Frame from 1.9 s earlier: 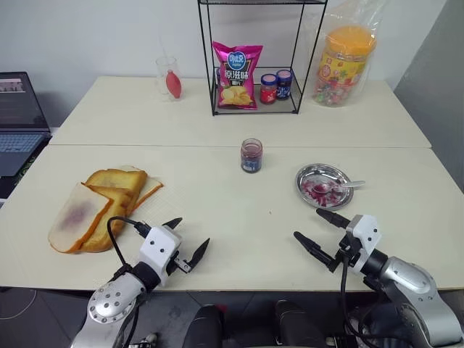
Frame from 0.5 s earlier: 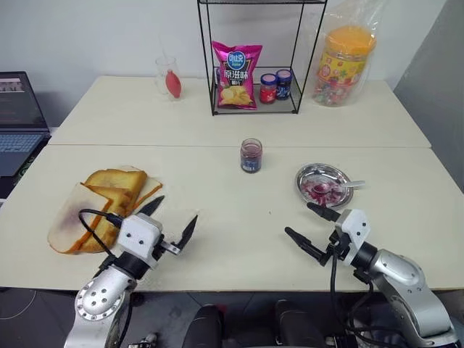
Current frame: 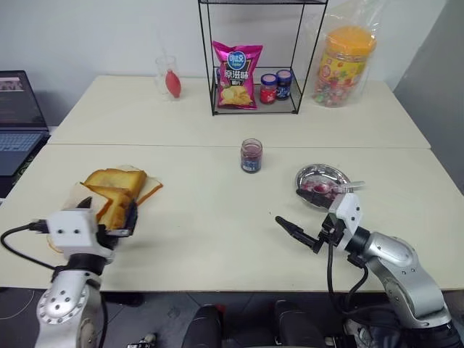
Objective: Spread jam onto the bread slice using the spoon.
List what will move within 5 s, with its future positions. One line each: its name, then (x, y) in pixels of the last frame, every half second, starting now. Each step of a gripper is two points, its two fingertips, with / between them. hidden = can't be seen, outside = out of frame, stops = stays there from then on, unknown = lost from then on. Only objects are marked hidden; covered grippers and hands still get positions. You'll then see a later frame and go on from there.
white bread slice: (79, 218) (79, 216) (78, 215) (77, 212) (80, 194) (126, 176) (225, 203) (241, 206) (245, 210) stops
left gripper: (91, 197)/(134, 200) (67, 215)/(107, 213) (68, 221)/(100, 220) (79, 223)/(90, 222) (78, 201)/(85, 199) (124, 185)/(129, 187) (217, 207)/(220, 212) (241, 213)/(244, 217) (244, 217)/(252, 225) (231, 198)/(242, 224) (230, 178)/(241, 221)
right gripper: (276, 217)/(297, 191) (255, 244)/(266, 205) (254, 250)/(262, 209) (254, 249)/(262, 208) (254, 247)/(263, 206) (255, 247)/(263, 206) (290, 244)/(299, 208) (301, 249)/(310, 212) (302, 249)/(310, 213) (328, 214)/(347, 190) (359, 181)/(389, 173)

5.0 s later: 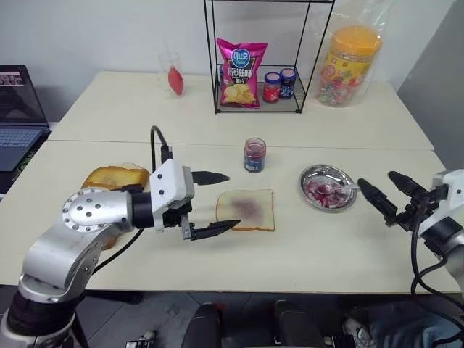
metal spoon: (341, 188) (337, 187) (336, 186) (334, 185) (334, 181) (304, 158) (274, 136) (256, 132) (248, 141) (248, 141) (252, 134)
open glass jam jar: (255, 155) (252, 155) (251, 155) (251, 155) (251, 155) (249, 155) (248, 154) (247, 154) stops
left gripper: (230, 178)/(241, 221) (250, 191)/(255, 237) (256, 194)/(261, 239) (256, 194)/(260, 239) (252, 190)/(259, 233) (225, 174)/(239, 209) (198, 158)/(220, 186) (190, 152)/(215, 176) stops
right gripper: (359, 181)/(389, 173) (359, 175)/(365, 168) (346, 170)/(345, 162) (349, 173)/(349, 167) (353, 168)/(354, 163) (317, 141)/(317, 137) (280, 114)/(279, 111) (254, 113)/(254, 110) (243, 121)/(244, 118) (247, 120)/(249, 117) (255, 112)/(256, 109)

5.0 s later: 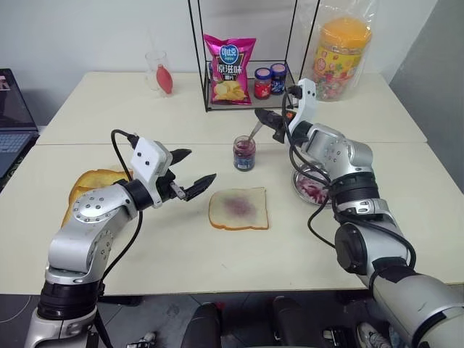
metal spoon: (252, 134) (254, 133) (256, 129) (257, 130) (259, 130) (254, 118) (241, 153) (231, 189) (229, 198) (237, 194) (249, 186)
left gripper: (192, 150)/(217, 174) (191, 148)/(216, 171) (194, 148)/(218, 171) (196, 146)/(220, 169) (199, 144)/(223, 167) (199, 152)/(221, 178) (189, 185)/(208, 214) (183, 212)/(199, 245) (192, 208)/(208, 241) stops
right gripper: (255, 112)/(256, 109) (259, 111)/(260, 107) (264, 108)/(265, 104) (268, 109)/(269, 105) (271, 111)/(272, 107) (270, 93)/(271, 89) (249, 128)/(250, 124) (231, 165)/(232, 161) (226, 176)/(228, 172) (230, 177)/(233, 173) (243, 169)/(246, 166)

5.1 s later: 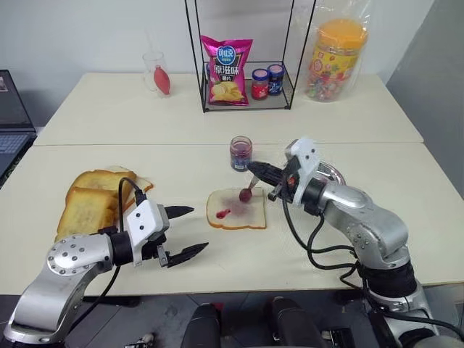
metal spoon: (252, 184) (232, 201) (251, 196) (257, 194) (259, 194) (268, 184) (336, 167) (336, 178) (339, 181) (338, 182) (331, 183)
left gripper: (194, 209)/(209, 243) (186, 215)/(200, 248) (185, 214)/(199, 248) (188, 214)/(202, 248) (191, 212)/(205, 247) (194, 207)/(208, 240) (246, 180)/(255, 221) (268, 183)/(276, 223) (273, 177)/(281, 218) (272, 176)/(281, 216) (270, 175)/(278, 214)
right gripper: (247, 167)/(249, 163) (233, 179)/(235, 175) (258, 174)/(259, 171) (266, 174)/(267, 171) (267, 174)/(269, 171) (280, 164)/(281, 160) (355, 152)/(357, 148) (352, 162)/(354, 159) (345, 164)/(350, 162) (343, 163)/(365, 165) (347, 159)/(370, 159)

